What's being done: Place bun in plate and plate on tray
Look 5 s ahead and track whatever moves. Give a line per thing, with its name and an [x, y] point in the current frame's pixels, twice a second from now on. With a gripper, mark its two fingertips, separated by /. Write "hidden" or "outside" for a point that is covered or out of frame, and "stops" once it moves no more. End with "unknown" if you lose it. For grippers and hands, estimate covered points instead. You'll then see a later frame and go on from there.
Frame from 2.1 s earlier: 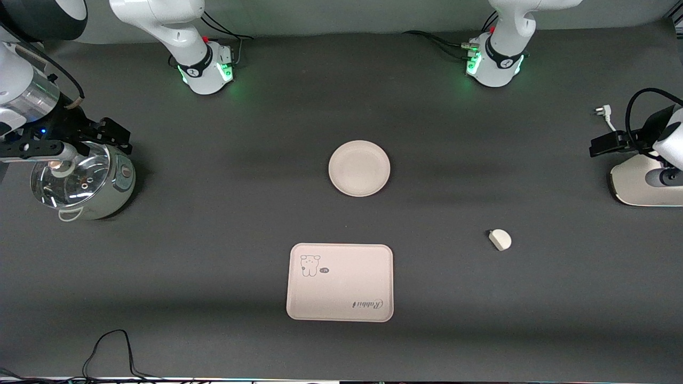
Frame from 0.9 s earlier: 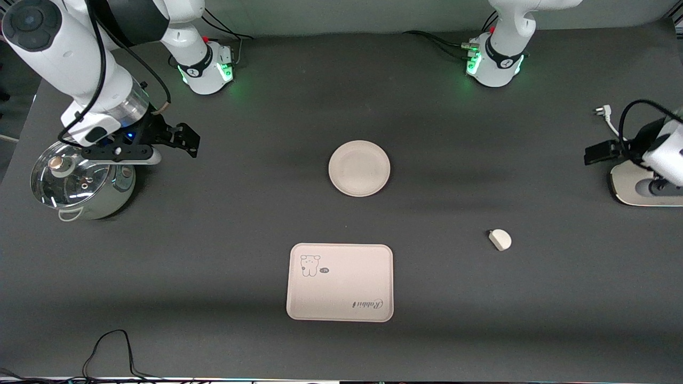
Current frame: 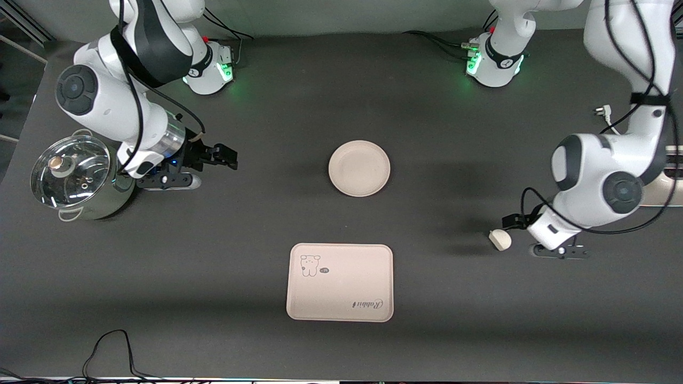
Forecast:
small white bun: [499, 239] [499, 239] [499, 239] [501, 240] [523, 225] [556, 177] [480, 163] hidden hidden hidden hidden
robot's left gripper: [508, 227]/[540, 229] [494, 239]/[523, 240] [489, 239]/[515, 239] [496, 239]/[505, 239] [518, 226]/[521, 226] [559, 172]/[563, 173] [486, 159]/[490, 159] [380, 159]/[383, 159] [361, 158]/[363, 158] [363, 165]/[368, 165] [356, 167]/[374, 165]
robot's right gripper: [203, 168]/[235, 167] [220, 171]/[251, 169] [223, 175]/[253, 174] [222, 178]/[252, 177] [226, 187]/[256, 185] [238, 187]/[267, 186] [239, 186]/[268, 185] [238, 187]/[267, 186] [242, 190]/[271, 190] [250, 192]/[279, 191] [255, 196]/[284, 195]

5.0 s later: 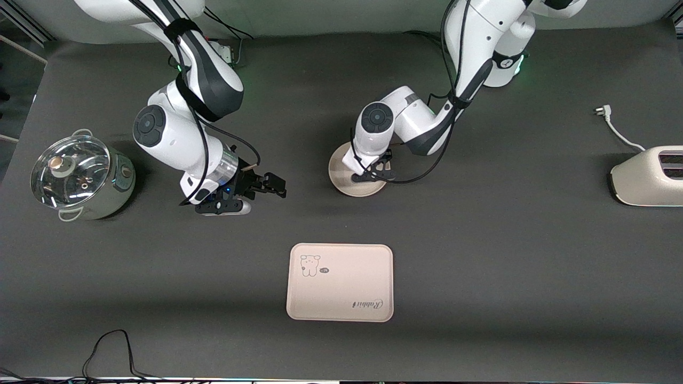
small white bun: hidden hidden hidden hidden [377, 169] [377, 169] [379, 170] [380, 172] [377, 196] [370, 235] [368, 273]
round beige plate: [359, 169] [359, 169] [359, 169] [359, 169] [359, 169] [359, 169] [361, 170] [363, 172] [358, 195] [347, 232] [345, 270]
robot's left gripper: [357, 167]/[373, 165] [352, 167]/[379, 163] [352, 167]/[379, 164] [377, 174]/[407, 168] [485, 183]/[522, 179] [571, 178]/[613, 172] [586, 163]/[631, 156] [591, 158]/[637, 153] [579, 162]/[622, 160] [567, 164]/[610, 163] [564, 164]/[607, 163]
robot's right gripper: [255, 196]/[284, 195] [265, 189]/[293, 187] [268, 188]/[295, 184] [285, 183]/[310, 178] [314, 171]/[339, 167] [324, 166]/[346, 162] [326, 168]/[341, 165] [334, 169]/[335, 169] [338, 182]/[339, 182] [315, 223]/[317, 223] [309, 276]/[310, 276]

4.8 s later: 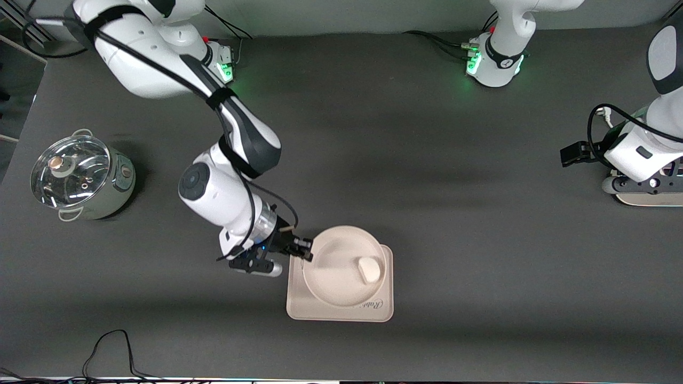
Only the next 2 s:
small white bun: [368, 269] [368, 281] [368, 289] stops
round beige plate: [344, 266] [346, 279] [348, 287] stops
robot's right gripper: [309, 258]/[310, 258] [306, 286]/[308, 286] [317, 281]/[319, 282] [278, 285]/[299, 288] [165, 237]/[199, 241]

